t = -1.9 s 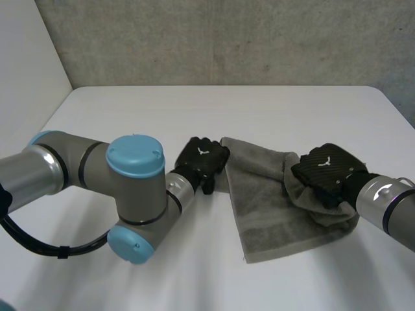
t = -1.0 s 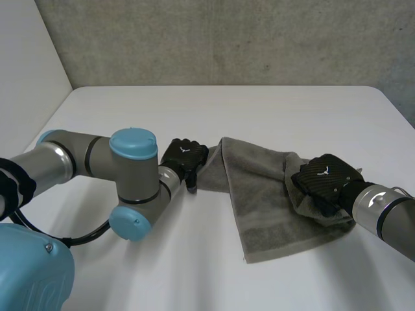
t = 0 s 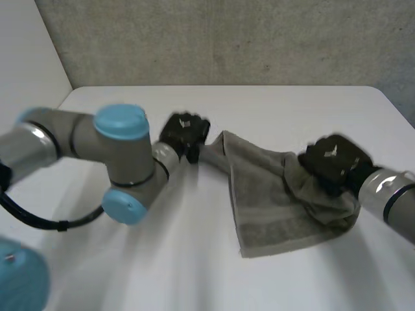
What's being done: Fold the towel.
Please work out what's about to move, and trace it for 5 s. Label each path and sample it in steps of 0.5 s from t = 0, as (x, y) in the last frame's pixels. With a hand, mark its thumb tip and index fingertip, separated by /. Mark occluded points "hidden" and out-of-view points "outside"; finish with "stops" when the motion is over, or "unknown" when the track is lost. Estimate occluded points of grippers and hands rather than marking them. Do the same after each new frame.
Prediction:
gray towel: (280, 193) (258, 138) (235, 82) (220, 49) (233, 107) (241, 134) (239, 165) (237, 192) (235, 190) (235, 190) (227, 181)
left black-gloved robot hand: (193, 160)/(204, 141) (168, 116)/(177, 98) (142, 72)/(151, 55) (124, 46)/(133, 29) (137, 94)/(148, 70) (139, 115)/(154, 85) (148, 128)/(162, 103) (156, 142)/(164, 123) (150, 139)/(159, 119) (151, 139)/(159, 120) (149, 133)/(158, 113)
right black-gloved robot hand: (329, 192)/(302, 163) (325, 146)/(304, 119) (320, 99)/(305, 74) (319, 67)/(309, 45) (333, 94)/(323, 75) (355, 101)/(343, 83) (343, 123)/(329, 106) (320, 150)/(302, 101) (243, 238)/(211, 190) (235, 251)/(207, 220) (244, 210)/(227, 185)

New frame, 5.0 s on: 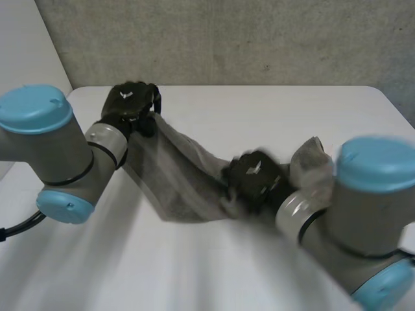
gray towel: (227, 181) (228, 126) (220, 98) (220, 135) (223, 158) (226, 158) (226, 156) (232, 160) (231, 163) (235, 168) (242, 172)
left black-gloved robot hand: (149, 133)/(158, 113) (99, 65)/(115, 43) (119, 42)/(128, 26) (125, 123)/(135, 105) (129, 166)/(141, 146) (132, 158)/(144, 137) (133, 167)/(145, 147) (132, 188)/(146, 162) (143, 205)/(155, 180) (130, 197)/(143, 172) (110, 184)/(125, 156)
right black-gloved robot hand: (244, 210)/(227, 185) (363, 106)/(342, 87) (332, 29)/(314, 10) (326, 133)/(302, 116) (319, 200)/(292, 174) (313, 219)/(290, 178) (328, 200)/(315, 171) (355, 183)/(344, 158) (361, 180)/(350, 155) (361, 185)/(360, 155) (362, 191)/(372, 154)

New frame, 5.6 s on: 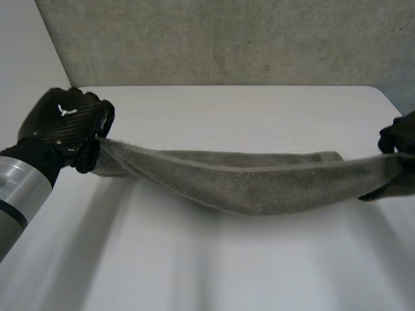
gray towel: (250, 178) (244, 184) (233, 159) (220, 115) (224, 115) (233, 126) (241, 138) (230, 122) (243, 151) (246, 183) (245, 184)
left black-gloved robot hand: (86, 168)/(102, 137) (118, 164)/(131, 141) (122, 145)/(132, 126) (108, 117)/(115, 99) (104, 109)/(112, 91) (104, 106)/(114, 88) (103, 103)/(115, 84) (97, 122)/(108, 104) (76, 146)/(94, 117) (112, 157)/(126, 136) (126, 167)/(140, 127)
right black-gloved robot hand: (363, 198)/(386, 152) (361, 178)/(352, 149) (352, 154)/(332, 131) (337, 127)/(319, 104) (349, 118)/(330, 93) (367, 113)/(346, 87) (386, 108)/(362, 81) (373, 117)/(353, 93) (405, 140)/(387, 118) (370, 168)/(349, 150) (353, 165)/(333, 130)

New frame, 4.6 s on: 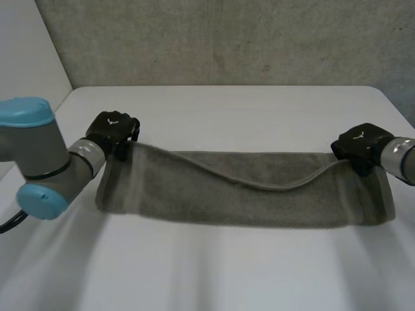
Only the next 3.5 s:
gray towel: (246, 189) (244, 183) (244, 181) (254, 180) (268, 178) (272, 178) (264, 184) (255, 190)
left black-gloved robot hand: (122, 158)/(134, 141) (127, 169)/(141, 124) (135, 185)/(151, 127) (139, 181)/(154, 119) (141, 172)/(155, 107) (151, 170)/(165, 103) (171, 180)/(190, 113) (191, 189)/(214, 122)
right black-gloved robot hand: (359, 173)/(338, 157) (352, 163)/(332, 124) (361, 180)/(342, 139) (339, 174)/(317, 136) (309, 160)/(283, 125) (295, 161)/(269, 130) (307, 185)/(286, 157) (319, 209)/(302, 184)

